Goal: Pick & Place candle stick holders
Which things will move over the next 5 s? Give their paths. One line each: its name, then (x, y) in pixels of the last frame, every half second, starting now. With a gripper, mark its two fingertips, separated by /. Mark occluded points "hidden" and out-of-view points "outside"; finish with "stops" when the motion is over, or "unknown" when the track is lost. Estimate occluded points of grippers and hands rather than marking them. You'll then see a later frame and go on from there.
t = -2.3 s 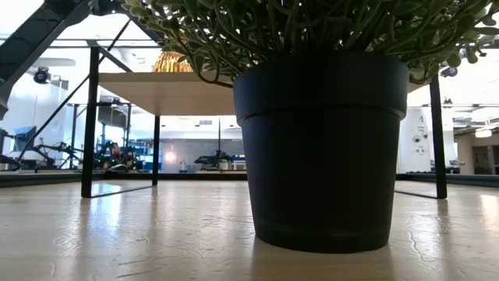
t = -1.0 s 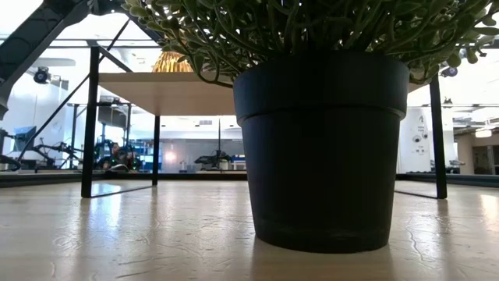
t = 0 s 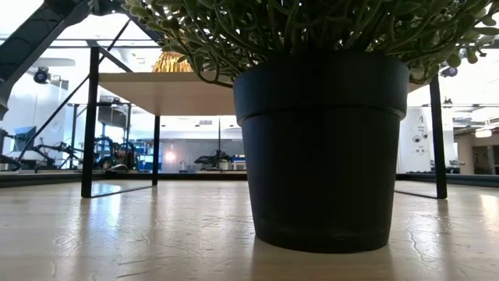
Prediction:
robot's left gripper: (271, 74)/(253, 69) (270, 76)/(253, 70) (267, 79)/(250, 73) (264, 77)/(248, 71) (267, 73)/(251, 67) (266, 78)/(252, 73) (264, 78)/(250, 72) (264, 78)/(249, 72) (268, 86)/(249, 78) (266, 84)/(246, 75) (264, 77)/(243, 68)

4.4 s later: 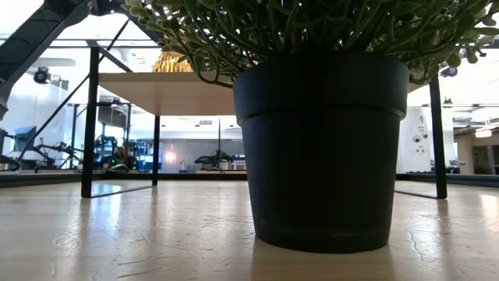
robot's left gripper: (266, 85)/(247, 76) (264, 76)/(244, 67) (264, 76)/(245, 68) (262, 74)/(243, 67) (261, 79)/(244, 72) (256, 76)/(238, 70) (248, 79)/(235, 74) (234, 61)/(225, 59) (206, 27)/(204, 30) (172, 17)/(176, 22) outside
robot's right gripper: (319, 107)/(319, 107) (319, 107)/(319, 107) (319, 106)/(319, 106) (318, 106)/(318, 106) (318, 106)/(318, 106) (318, 106)/(318, 106) (318, 106)/(318, 106) (318, 105)/(318, 105) (317, 104)/(317, 104) (320, 92)/(320, 92) (354, 71)/(354, 72)

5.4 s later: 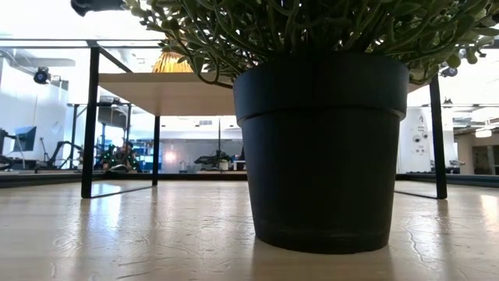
robot's left gripper: (127, 4)/(127, 4) (107, 10)/(107, 10) (108, 25)/(108, 25) (116, 46)/(116, 46) (119, 50)/(119, 50) (119, 54)/(119, 53) (119, 55)/(119, 55) (112, 44)/(111, 43) (117, 62)/(116, 62) (111, 59)/(110, 58) (112, 59)/(111, 59)
robot's right gripper: (370, 62)/(370, 62) (374, 45)/(374, 45) (369, 52)/(369, 52) (365, 83)/(365, 83) (369, 106)/(369, 106) (368, 110)/(368, 110) stops

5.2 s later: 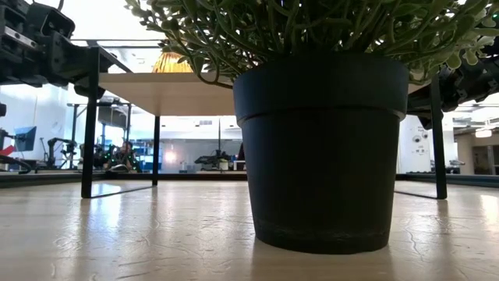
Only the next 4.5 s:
robot's right gripper: (368, 110)/(368, 110) (368, 109)/(368, 109) (372, 88)/(372, 88) (378, 82)/(378, 82) (378, 82)/(378, 82) (378, 84)/(378, 84) stops

